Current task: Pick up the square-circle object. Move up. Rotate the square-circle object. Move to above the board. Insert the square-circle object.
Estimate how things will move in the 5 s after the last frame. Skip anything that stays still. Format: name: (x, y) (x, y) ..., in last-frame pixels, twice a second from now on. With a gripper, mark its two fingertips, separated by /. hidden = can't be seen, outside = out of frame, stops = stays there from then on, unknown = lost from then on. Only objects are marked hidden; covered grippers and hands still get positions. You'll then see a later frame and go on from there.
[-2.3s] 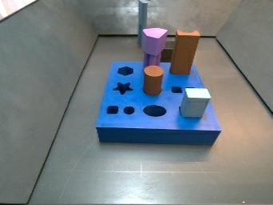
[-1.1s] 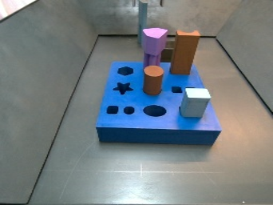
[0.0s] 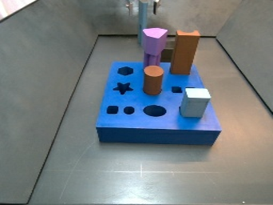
gray-blue two-legged square-circle peg: (142, 24) (142, 24) (141, 23) (141, 15) (138, 7) (127, 5) (121, 5) (120, 5) (119, 11) (119, 28) (119, 38)
gripper: (154, 15)/(133, 16) (148, 15)/(139, 15) (147, 15)/(138, 15) (148, 5)/(138, 6) outside outside outside outside outside (127, 16)/(114, 16) (135, 29)/(108, 29)

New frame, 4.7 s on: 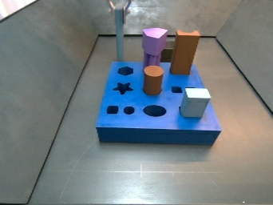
gray-blue two-legged square-circle peg: (119, 36) (119, 39) (119, 39) (119, 39) (119, 39) (119, 39) (119, 39) (119, 39) (119, 39) (121, 29) (123, 11)
gripper: (127, 24)/(115, 24) (136, 23)/(108, 23) (135, 1)/(105, 1) (134, 3)/(106, 1) (131, 4)/outside (127, 5)/outside (122, 6)/outside (118, 9)/(120, 1) (119, 30)/(121, 20) (121, 26)/(122, 21) outside

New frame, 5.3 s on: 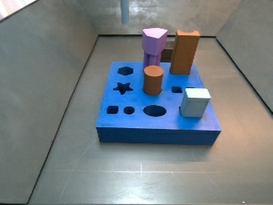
gray-blue two-legged square-circle peg: (125, 1) (126, 0) (129, 0) (134, 0) (139, 0) (138, 0) (135, 2) (132, 25) (127, 58) (119, 68) (115, 71)
gripper: outside outside outside outside outside outside outside (148, 9)/(121, 8) (142, 45)/(118, 46) (131, 58)/(108, 59) (128, 62)/(105, 62)

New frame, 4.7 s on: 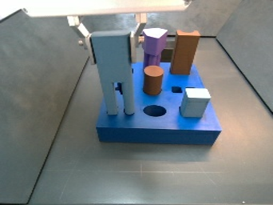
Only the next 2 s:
gray-blue two-legged square-circle peg: (115, 71) (115, 71) (114, 71) (115, 76) (117, 84)
gripper: (128, 61)/(105, 62) (128, 62)/(105, 62) (126, 61)/(104, 62) (126, 61)/(104, 62) (131, 83)/(110, 82)

